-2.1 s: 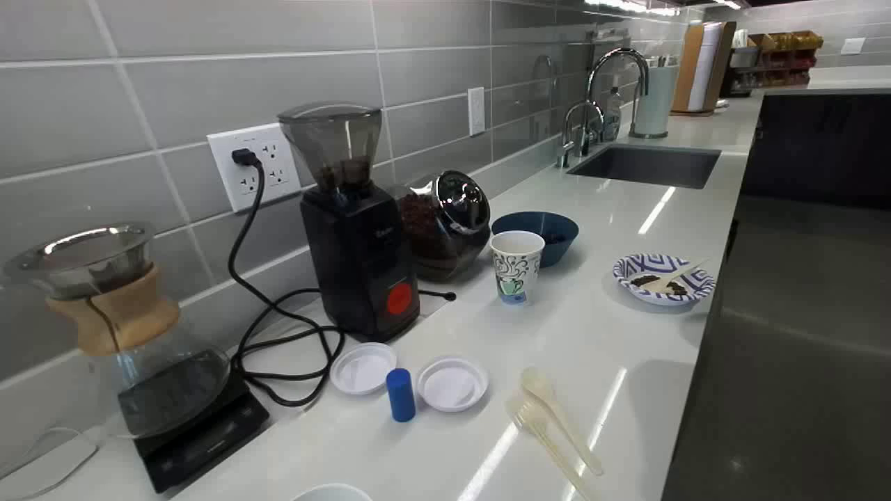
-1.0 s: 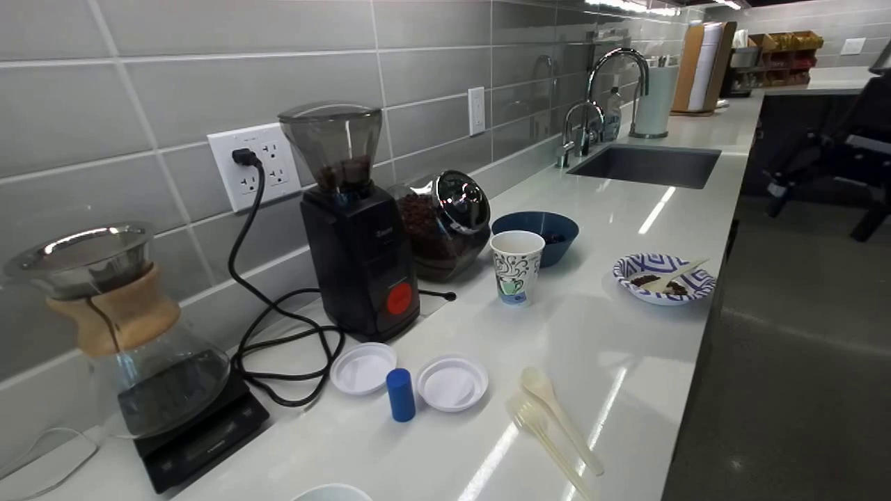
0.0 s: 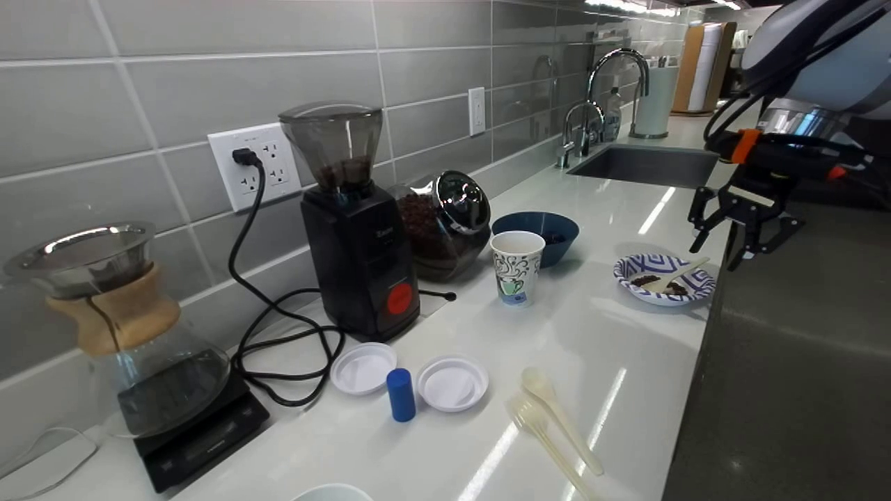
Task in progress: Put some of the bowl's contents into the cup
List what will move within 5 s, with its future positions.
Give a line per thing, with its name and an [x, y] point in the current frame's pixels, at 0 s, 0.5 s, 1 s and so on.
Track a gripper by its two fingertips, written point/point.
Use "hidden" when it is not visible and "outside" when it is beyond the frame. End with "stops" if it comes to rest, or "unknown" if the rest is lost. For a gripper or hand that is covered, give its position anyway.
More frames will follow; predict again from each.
cream plastic spoon: [671, 277] [671, 277] [671, 277] [674, 275] [683, 271] [683, 258] [684, 250] [681, 248] [688, 254] [688, 261] [679, 263]
gripper: [731, 268]/[695, 252] [703, 270]/[678, 258] [691, 274]/[671, 263] [685, 276]/[675, 271] [697, 266]/[690, 263] [702, 234]/[695, 231] [703, 235]/[695, 232] [700, 228]/[694, 225] [713, 237]/[708, 233] [711, 241]/[706, 237] [700, 243]/[695, 240]

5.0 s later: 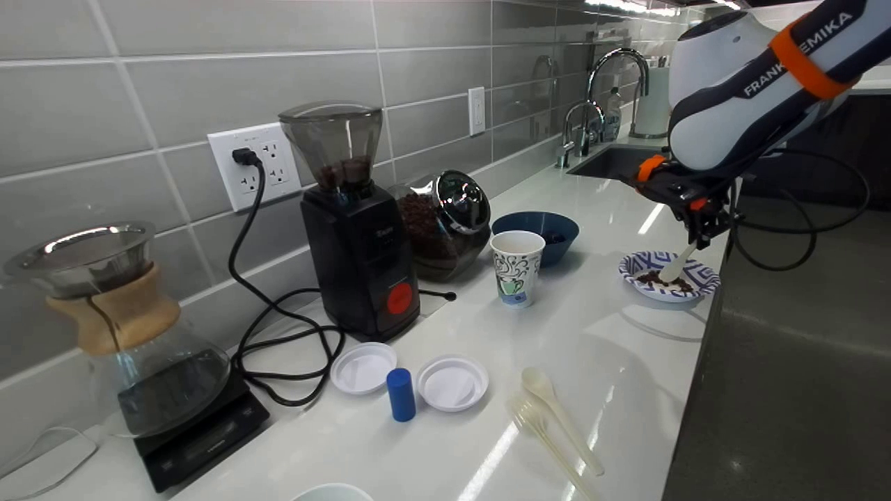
cream plastic spoon: [679, 263] [670, 264] [659, 267] [645, 270] [631, 273] [617, 276] [607, 280] [603, 286] [598, 291] stops
blue and white patterned paper bowl: [668, 277] [660, 277] [647, 279] [634, 282] [624, 284] [614, 286] [609, 291] [607, 298] [606, 305] stops
gripper: [700, 243]/[695, 240] [692, 245]/[686, 242] [681, 250]/[675, 246] [668, 256]/[663, 252] [658, 260]/[653, 257] [641, 265]/[636, 261] [628, 266]/[623, 263] [616, 272]/[610, 268] [614, 279]/[607, 276] [610, 279]/[603, 277] [603, 281]/[596, 279]

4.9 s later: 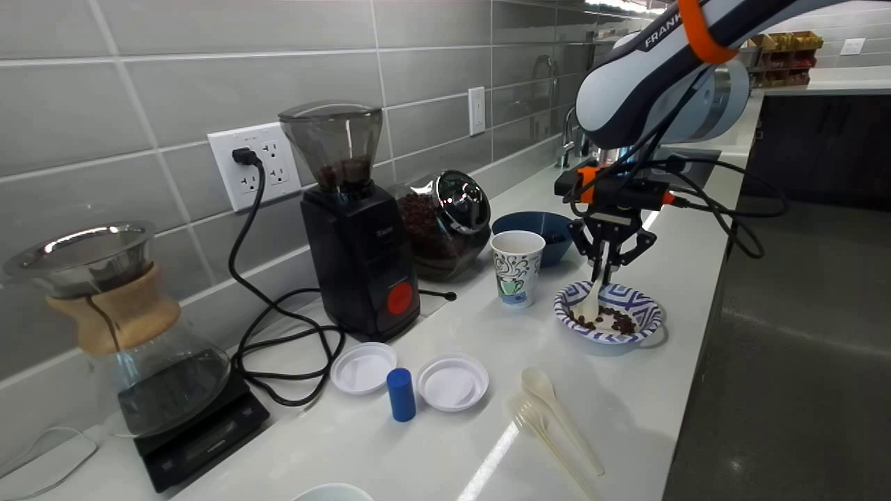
cream plastic spoon: [593, 295] [601, 302] [608, 305] [619, 295] [608, 260] [560, 227] [523, 225] [519, 231] [522, 232] [532, 224] [542, 216]
gripper: [605, 281]/[597, 279] [610, 283]/[602, 282] [616, 285]/[608, 284] [630, 280]/[621, 278] [623, 252]/[614, 249] [580, 212]/[573, 209] [544, 217]/[539, 213] [534, 218]/[528, 215] [529, 220]/[523, 218] [539, 195]/[532, 194] [548, 179]/[541, 178]

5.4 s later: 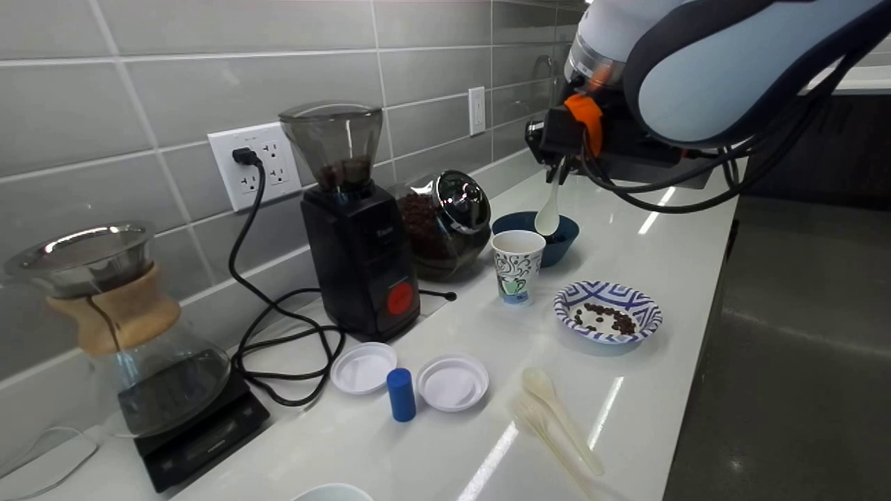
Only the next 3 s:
cream plastic spoon: [550, 209] [595, 210] [646, 245] [631, 271] [617, 298] [612, 307] [610, 310]
gripper: [557, 178]/[549, 177] [614, 181]/[605, 179] [661, 224]/[653, 222] [642, 263]/[634, 261] [634, 280]/[626, 277] [639, 270]/[605, 261] [714, 213]/[644, 210]

